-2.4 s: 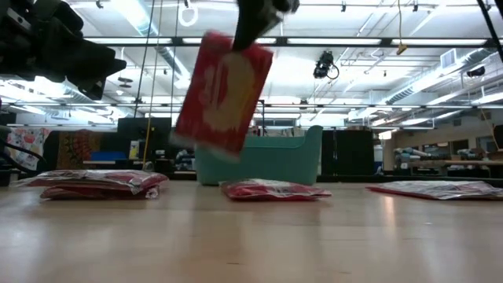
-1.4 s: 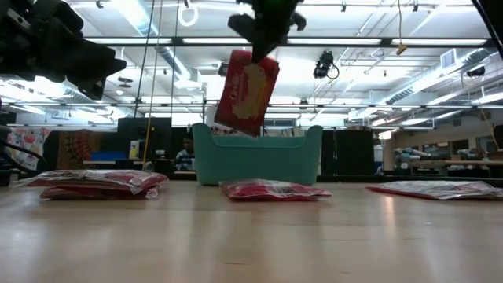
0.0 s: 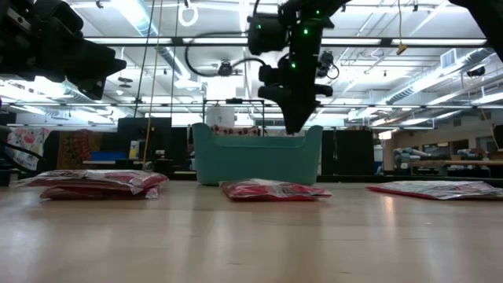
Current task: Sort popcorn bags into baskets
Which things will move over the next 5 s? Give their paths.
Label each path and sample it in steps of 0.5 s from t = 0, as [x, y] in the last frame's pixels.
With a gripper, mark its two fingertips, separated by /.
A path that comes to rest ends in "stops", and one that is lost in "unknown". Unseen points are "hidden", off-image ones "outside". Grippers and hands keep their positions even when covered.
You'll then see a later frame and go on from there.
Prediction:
red popcorn bag: [438, 190] [438, 190] [438, 190] [438, 190] [438, 190] [439, 190] [437, 190] [428, 189] [420, 188] [380, 189] [356, 189]
robot's right gripper: [287, 133]/[294, 132] [263, 123]/[269, 124] [349, 139]/[352, 136] [437, 153]/[438, 143] [459, 163]/[471, 161] [455, 185]/[469, 186] [459, 178]/[472, 181] [458, 195]/[471, 198] [437, 193]/[438, 193] [383, 145]/[383, 145] [339, 101]/[340, 102]

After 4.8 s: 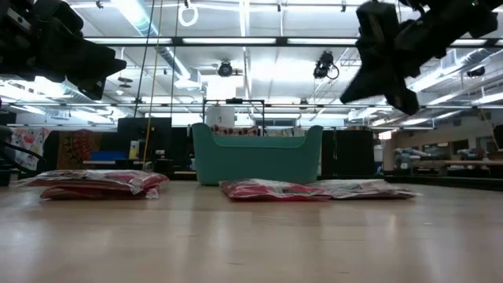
red popcorn bag: [356, 189] [356, 189] [356, 189] [356, 189] [350, 189] [345, 188] [343, 188] [340, 188] [336, 188] [340, 180] [323, 157]
robot's right gripper: [340, 101]/[340, 101] [341, 130]/[343, 132] [358, 151]/[355, 150] [385, 197]/[368, 178] [379, 195]/[367, 178] [368, 190]/[367, 189] [374, 194]/[368, 185] [367, 201]/[359, 183] [350, 196]/[345, 184] [347, 181]/[347, 181] [325, 128]/[325, 128]

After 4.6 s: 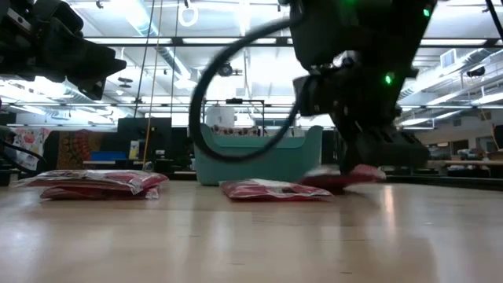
red popcorn bag: [341, 178] [319, 152] [299, 132] [278, 101] [255, 90] [231, 104] [247, 126] [263, 148] stops
robot's left gripper: [124, 65]/[116, 57] [124, 65]/[116, 57] [124, 65]/[116, 57] [124, 65]/[116, 57] [124, 65]/[116, 57] [124, 65]/[116, 57] [124, 65]/[116, 57] [124, 65]/[116, 57] [124, 65]/[116, 57] [125, 61]/[117, 53] [125, 41]/[117, 30]
robot's right gripper: [344, 171]/[344, 171] [322, 117]/[322, 116] [304, 83]/[304, 83] [288, 57]/[288, 57] [265, 50]/[265, 50] [240, 70]/[240, 70] [268, 112]/[269, 112] [297, 120]/[303, 117] [255, 119]/[263, 120] [262, 154]/[276, 156] [323, 180]/[319, 168]

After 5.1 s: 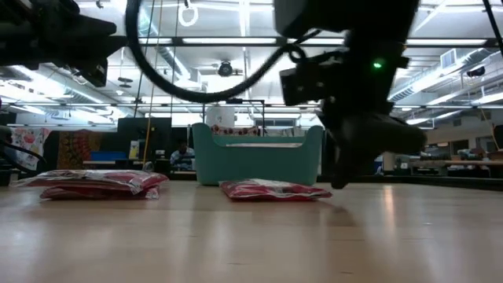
red popcorn bag: [274, 190] [252, 190] [230, 190] [216, 189] [206, 189] [217, 170] [229, 154] [243, 147] [258, 139] [259, 144] [259, 144]
robot's left gripper: [126, 41]/[118, 31] [140, 81]/[133, 72] [154, 128]/[146, 125] [175, 149]/[171, 149] [180, 178]/[177, 181] [176, 174]/[172, 176] [164, 94]/[158, 90] [156, 58]/[150, 52] [152, 67]/[146, 61] [147, 77]/[142, 71] [80, 118]/[68, 109]
robot's right gripper: [336, 187]/[329, 173] [326, 197]/[315, 179] [254, 185]/[249, 167] [275, 188]/[264, 169] [255, 193]/[246, 176] [238, 186]/[237, 185] [250, 117]/[249, 116] [263, 64]/[263, 64] [261, 129]/[262, 125] [254, 74]/[259, 72] [242, 28]/[246, 37]

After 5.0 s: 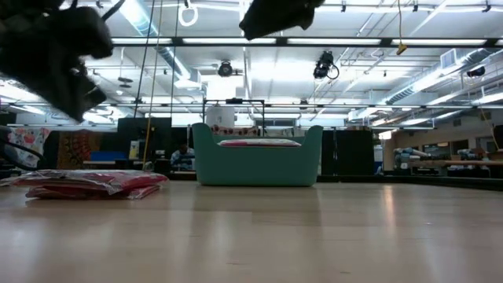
red popcorn bag: [86, 180] [107, 182] [196, 186] [196, 186] [198, 185] [198, 181] [189, 175] [218, 133] [253, 104] [251, 130] [250, 140]
red popcorn bag: [92, 192] [92, 192] [126, 190] [126, 190] [138, 190] [154, 189] [151, 189] stops
robot's left gripper: [80, 118]/[68, 109] [77, 170]/[66, 172] [154, 167]/[146, 171] [154, 155]/[141, 167] [169, 161]/[150, 182] [172, 169]/[159, 184] [165, 176]/[163, 177] [207, 102]/[206, 103] [233, 101]/[234, 102] [244, 100]/[248, 102] [156, 140]/[136, 141]
robot's right gripper: [242, 28]/[246, 37] [237, 54]/[241, 58] [235, 69]/[239, 71] [254, 127]/[259, 125] [240, 152]/[246, 151] [220, 195]/[226, 190] [224, 174]/[229, 170] [319, 87]/[326, 85] [342, 87]/[348, 85] [339, 84]/[346, 82] [335, 79]/[342, 79]

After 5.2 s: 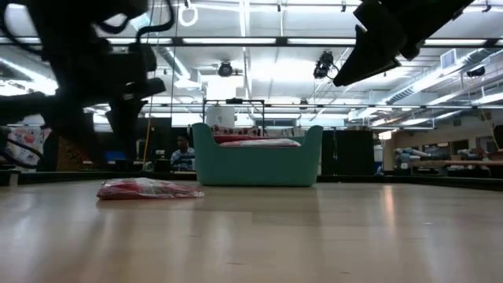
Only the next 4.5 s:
red popcorn bag: [149, 189] [152, 189] [184, 154] [219, 120] [239, 130] [256, 138] stops
robot's left gripper: [133, 154]/[110, 163] [127, 171]/[105, 185] [122, 178]/[121, 179] [199, 89]/[199, 89] [235, 105]/[235, 105] [237, 103]/[238, 107] [197, 81]/[196, 78] [187, 111]/[185, 110] [173, 104]/[168, 102] [162, 88]/[156, 84]
robot's right gripper: [335, 84]/[342, 83] [334, 88]/[341, 88] [332, 87]/[339, 87] [335, 89]/[342, 89] [334, 88]/[341, 88] [335, 89]/[341, 89] [328, 95]/[334, 96] [281, 120]/[287, 122] [254, 163]/[260, 158] [255, 136]/[261, 132]

